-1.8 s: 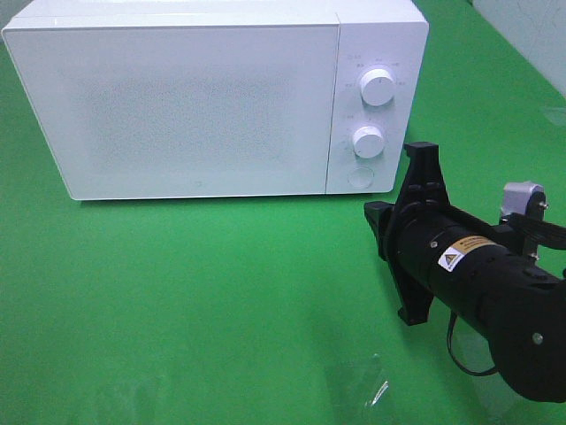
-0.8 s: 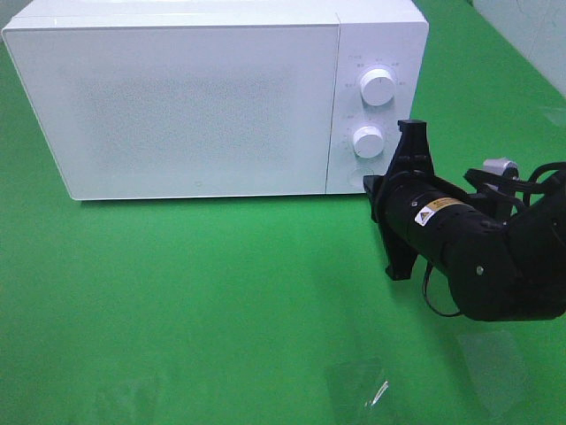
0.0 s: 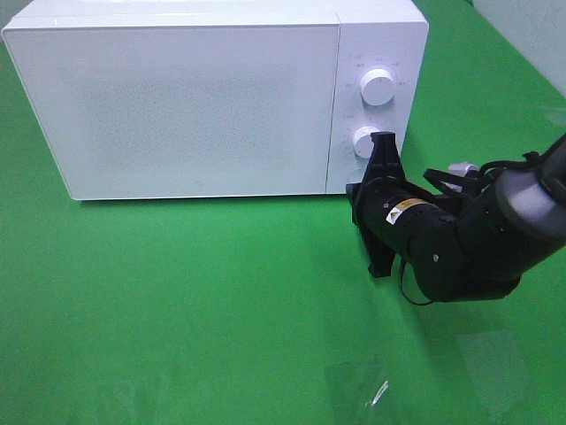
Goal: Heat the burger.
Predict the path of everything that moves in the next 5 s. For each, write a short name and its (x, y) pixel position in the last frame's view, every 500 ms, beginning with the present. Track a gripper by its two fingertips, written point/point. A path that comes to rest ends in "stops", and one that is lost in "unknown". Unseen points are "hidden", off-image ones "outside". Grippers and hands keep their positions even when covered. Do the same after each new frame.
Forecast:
white microwave door: (181, 112) (181, 112) (181, 112) (181, 112) (181, 117) (158, 149) (125, 180) (111, 189) stops
right gripper: (349, 186)/(350, 193) (353, 176)/(354, 184) (357, 173)/(358, 180) (358, 172)/(359, 179) (358, 171)/(358, 178) (358, 171)/(358, 178) (357, 171)/(357, 178) (355, 172)/(355, 179) (358, 172)/(359, 179) (369, 184)/(370, 191) (370, 197)/(371, 203)

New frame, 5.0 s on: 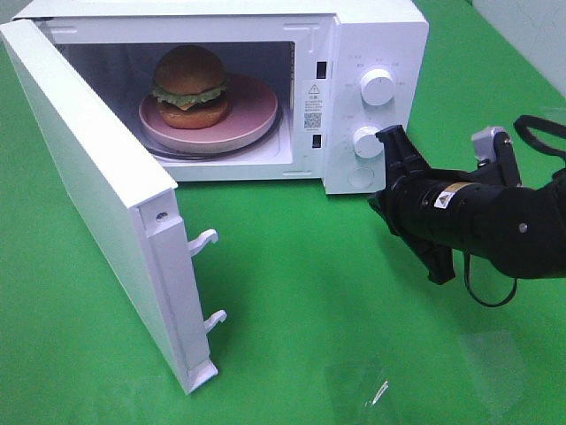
right gripper: (370, 197)/(371, 203) (365, 213)/(367, 220) (357, 222)/(360, 230) (389, 202)/(390, 209) (396, 161)/(383, 191) (395, 157)/(382, 211) (394, 149)/(385, 219) (329, 133)/(325, 197) (281, 119)/(277, 177) (245, 114)/(241, 172) (224, 117)/(220, 176)

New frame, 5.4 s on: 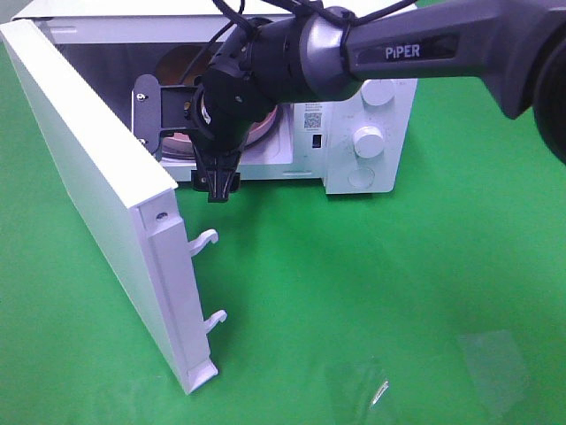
pink plate: (209, 112) (209, 112) (209, 112) (206, 115) (202, 120) (199, 126) (203, 131) (213, 131) (231, 139) (263, 146) (311, 158)
burger with lettuce: (191, 88) (191, 88) (191, 88) (185, 93) (177, 100) (169, 108) (172, 114) (175, 112) (190, 121) (223, 125) (270, 131)
right gripper: (207, 120)/(203, 179) (206, 121)/(201, 175) (210, 124)/(207, 168) (211, 142)/(210, 154) (213, 148)/(212, 159) (214, 154)/(214, 164) (229, 161)/(229, 171) (245, 163)/(245, 172) (267, 171)/(267, 181) (293, 183)/(295, 194) (339, 205)/(342, 219)

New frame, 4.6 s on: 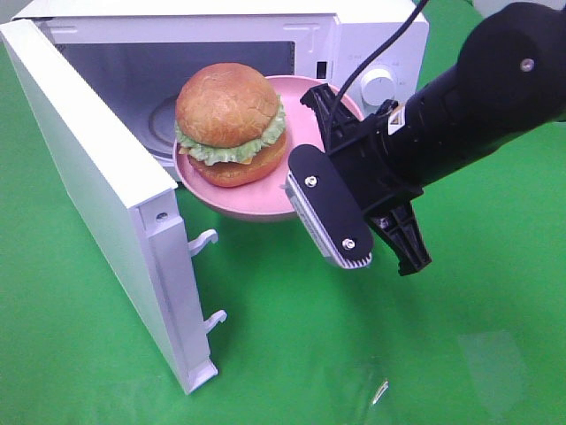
pink plate: (270, 148) (322, 161) (385, 171) (465, 166) (564, 173) (564, 199) hidden hidden hidden hidden hidden
burger with lettuce: (231, 125) (279, 133) (343, 135) (422, 120) (555, 129) hidden hidden hidden hidden hidden hidden
right gripper: (299, 185)/(301, 197) (348, 210)/(353, 224) (412, 238)/(419, 256) (474, 237)/(479, 258) (564, 217)/(564, 235) outside outside outside (564, 279)/(564, 292) stops

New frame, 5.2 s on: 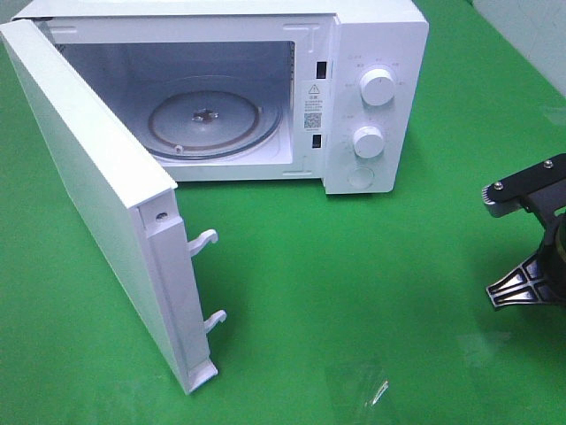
right gripper: (564, 280)/(564, 293) (564, 290)/(564, 304) (564, 281)/(564, 304) (564, 255)/(564, 301) (559, 267)/(564, 305) outside outside outside outside outside outside

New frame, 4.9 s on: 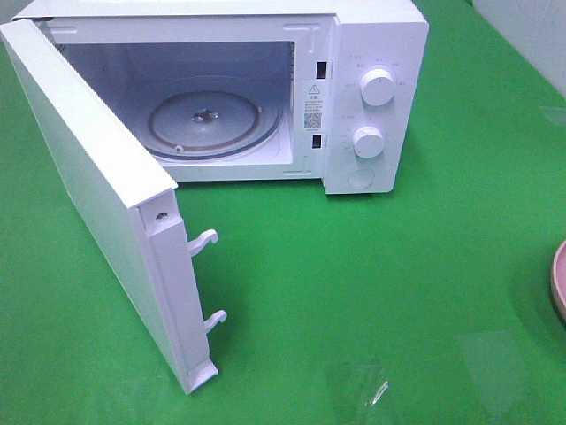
white microwave door: (111, 189) (111, 189) (111, 189) (111, 189) (111, 189) (111, 189) (111, 189) (112, 188) (136, 162) (159, 136) (181, 112)
left gripper: outside outside outside outside outside outside outside (52, 136)/(66, 177) (95, 123)/(111, 161) (139, 110)/(155, 146) (180, 98)/(197, 131)

